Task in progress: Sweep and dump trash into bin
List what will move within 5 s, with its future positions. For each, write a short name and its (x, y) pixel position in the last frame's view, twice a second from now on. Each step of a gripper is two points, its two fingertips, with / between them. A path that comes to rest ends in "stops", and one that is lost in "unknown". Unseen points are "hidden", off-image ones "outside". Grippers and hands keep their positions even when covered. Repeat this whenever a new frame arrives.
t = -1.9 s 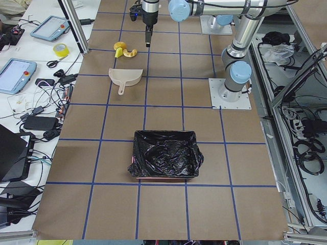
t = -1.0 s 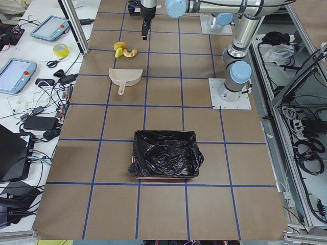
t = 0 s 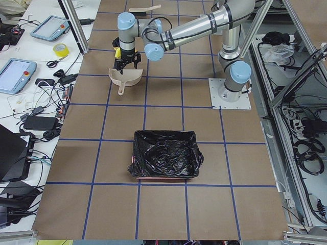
beige brush with black bristles: (142, 11) (142, 11) (142, 11) (142, 11) (142, 11) (142, 11) (141, 10) (141, 10) (138, 11) (133, 15) (126, 24)
robot's left gripper: (122, 74)/(135, 69) (109, 78)/(124, 79) (108, 86)/(122, 87) (114, 90)/(128, 89) (116, 91)/(129, 90) (118, 92)/(127, 91) (120, 92)/(125, 91) stops
robot's right gripper: outside outside (154, 4)/outside (154, 8)/(153, 2) (155, 9)/(155, 4) (156, 11)/(156, 6) (156, 11)/(156, 8) (156, 9)/(156, 8) (154, 7)/(154, 5) (149, 12)/(149, 10) (140, 22)/(140, 20)

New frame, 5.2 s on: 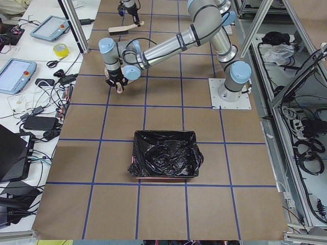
beige brush with black bristles: (123, 30) (124, 37) (126, 44) hidden hidden hidden hidden hidden hidden hidden (124, 28)
robot's right gripper: (139, 27)/(139, 25) (141, 38)/(140, 35) (142, 45)/(142, 43) (144, 53)/(144, 50) (145, 58)/(146, 56) (145, 63)/(146, 61) (145, 68)/(146, 66) (142, 69)/(144, 68) (141, 64)/(143, 63) (143, 53)/(145, 52) (141, 30)/(143, 28)

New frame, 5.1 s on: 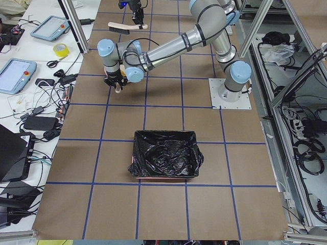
beige dustpan: (121, 75) (127, 95) (138, 120) (150, 145) (154, 155) (156, 157) (157, 160) (160, 161) (163, 160) (165, 156) (166, 153)
beige brush with black bristles: (124, 28) (130, 7) (134, 6) (138, 7) (140, 8) (141, 9) stops
orange-yellow potato: (123, 72) (129, 92) (137, 118) (146, 144) (154, 152) (162, 152) (170, 152) (174, 147) (175, 144) stops
yellow and green sponge: hidden hidden hidden hidden hidden hidden (154, 151) (159, 150) (163, 149) (165, 148) (167, 146)
croissant: hidden hidden hidden (167, 153) (169, 157) (172, 162) (175, 167) (179, 168) (183, 163) (185, 157) (187, 151)
robot's left gripper: (116, 91)/(122, 91) (119, 110)/(125, 111) (127, 139)/(133, 140) (127, 166)/(134, 169) (123, 173)/(129, 178) (124, 170)/(129, 175) (125, 168)/(130, 173) (132, 159)/(136, 164) (137, 148)/(142, 154) (139, 140)/(144, 145) (145, 130)/(151, 134)
robot's right gripper: (141, 25)/(142, 23) (147, 6)/(147, 4) outside (154, 5)/(154, 3) (155, 7)/(155, 5) (156, 8)/(156, 6) (156, 9)/(156, 7) (156, 10)/(156, 8) (156, 10)/(156, 7) (156, 10)/(156, 5) (153, 2)/outside

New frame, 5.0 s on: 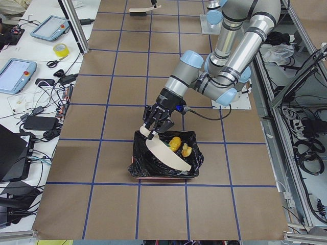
beige dustpan: (166, 154) (165, 147) (166, 145) (168, 143) (164, 127) (160, 110) (149, 84) (135, 70) (125, 68) (117, 73) (117, 75)
yellow and green sponge: (167, 146) hidden hidden (174, 160) stops
croissant: (186, 151) (187, 158) stops
robot's left gripper: (145, 131)/(151, 135) (146, 125)/(152, 129) (151, 123)/(158, 127) (154, 121)/(160, 125) (145, 125)/(151, 130) (141, 116)/(146, 122) (130, 95)/(136, 99) (127, 87)/(133, 89) (113, 86)/(118, 87) (109, 87)/(114, 88) (112, 88)/(117, 88)
robot's right gripper: (153, 4)/outside outside outside outside outside outside outside outside outside outside outside

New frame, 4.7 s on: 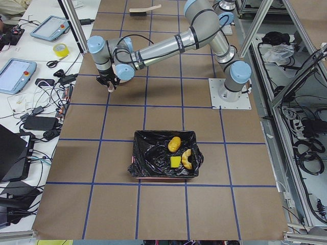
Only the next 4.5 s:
beige dustpan: (114, 75) (118, 75) (123, 75) (125, 75) stops
robot's left gripper: (110, 89)/(115, 89) (113, 88)/(118, 87) (118, 88)/(122, 88) (119, 88)/(124, 88) (113, 85)/(125, 84) (112, 66)/(126, 63) (122, 48)/(135, 43) (141, 38)/(149, 28) (153, 37)/(156, 27) (151, 38)/(154, 27)

